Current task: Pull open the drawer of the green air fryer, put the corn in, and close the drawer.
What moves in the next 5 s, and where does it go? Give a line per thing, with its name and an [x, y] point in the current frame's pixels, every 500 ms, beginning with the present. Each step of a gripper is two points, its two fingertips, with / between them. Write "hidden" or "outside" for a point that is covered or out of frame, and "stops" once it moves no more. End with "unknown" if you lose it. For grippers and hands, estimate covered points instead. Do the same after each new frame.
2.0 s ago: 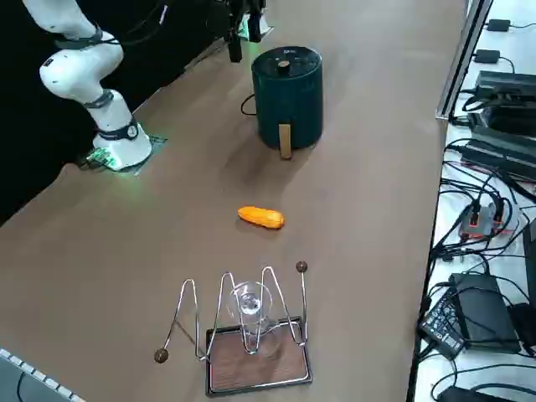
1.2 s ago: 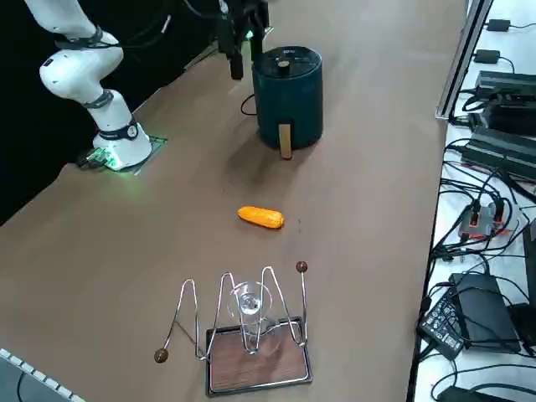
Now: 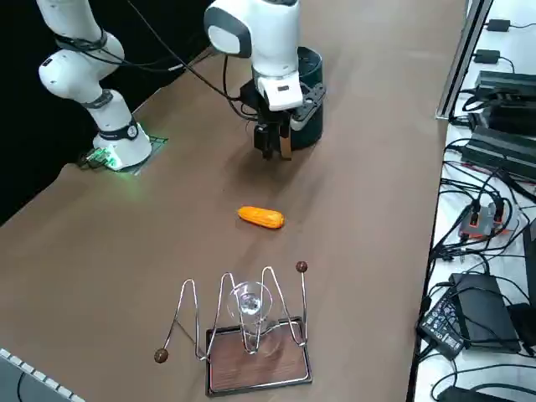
gripper: [268, 158]/[286, 136] [268, 159]/[291, 139] [269, 154]/[300, 147] [271, 145]/[302, 148] [270, 130]/[299, 135] [266, 126]/[294, 131] [268, 126]/[296, 129] [273, 129]/[296, 131] [280, 131]/[293, 132] [277, 137]/[292, 138] [275, 145]/[289, 146]

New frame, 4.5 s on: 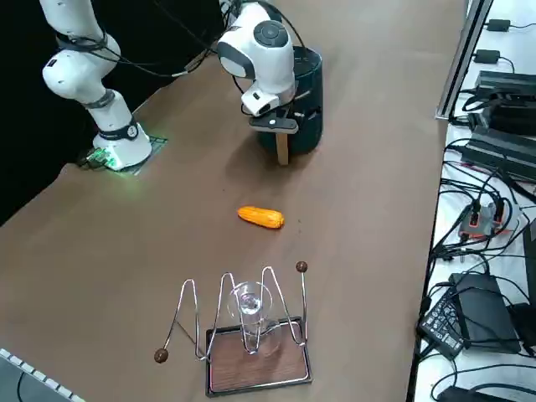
yellow corn cob: [260, 217] [260, 217] [260, 217] [260, 217] [260, 217] [260, 217] [260, 217] [260, 217] [260, 217] [262, 197] [264, 178]
green air fryer drawer: [287, 135] [287, 139] [286, 144] [285, 147] stops
gripper: [277, 137]/[292, 138] [275, 145]/[289, 146] [276, 149]/[291, 149] [275, 155]/[290, 155] [273, 156]/[292, 156] [265, 156]/[296, 154] [246, 180]/[276, 169] [243, 214]/[264, 190] [252, 230]/[266, 204] [258, 234]/[268, 213] [268, 219]/[275, 203]

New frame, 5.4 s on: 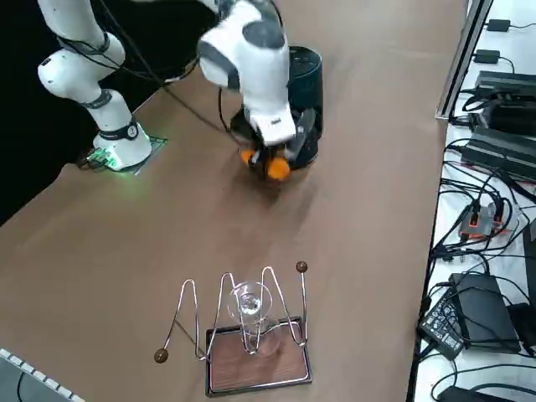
yellow corn cob: [265, 163] [271, 147] [276, 130] [279, 122] hidden hidden hidden hidden hidden hidden hidden
gripper: [264, 180]/[273, 164] [275, 138]/[282, 124] [279, 132]/[285, 119] [278, 135]/[284, 122] [277, 138]/[286, 117] [278, 138]/[289, 116] [265, 153]/[287, 132] [258, 161]/[288, 151] [265, 160]/[296, 157] [267, 161]/[298, 159] [269, 161]/[298, 160]

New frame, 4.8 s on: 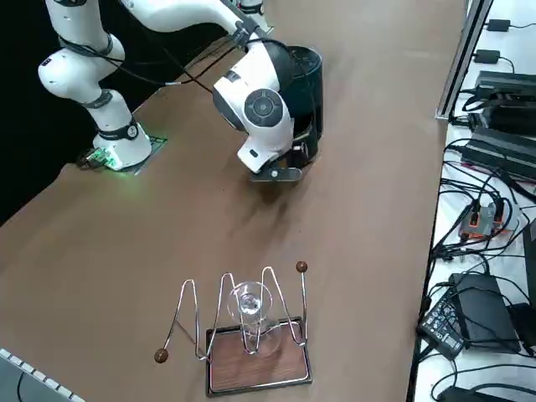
green air fryer drawer: [284, 151] [284, 151] [284, 151] [286, 148] [287, 145] [288, 142] [289, 140] [289, 137] stops
gripper: [268, 161]/[298, 159] [269, 161]/[298, 161] [275, 162]/[293, 162] [277, 161]/[291, 161] [280, 156]/[294, 156] [282, 151]/[296, 151] [282, 148]/[296, 149] [283, 147]/[297, 147] stops

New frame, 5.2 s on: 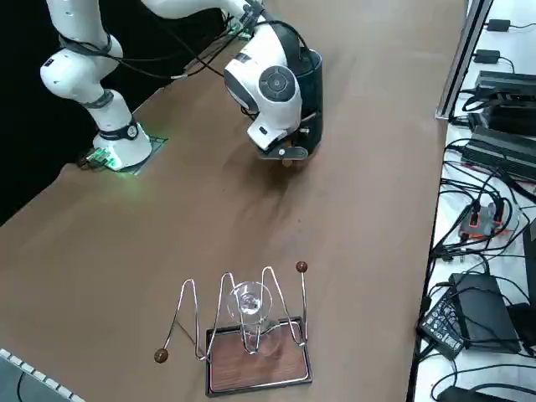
gripper: [282, 144]/[295, 144] [282, 144]/[295, 143] [283, 139]/[296, 139] [283, 138]/[297, 138] [278, 137]/[301, 137] [276, 134]/[304, 133] [265, 128]/[295, 122] [247, 129]/[276, 109] [243, 121]/[267, 95] [220, 80]/[245, 58] [211, 54]/[233, 34]

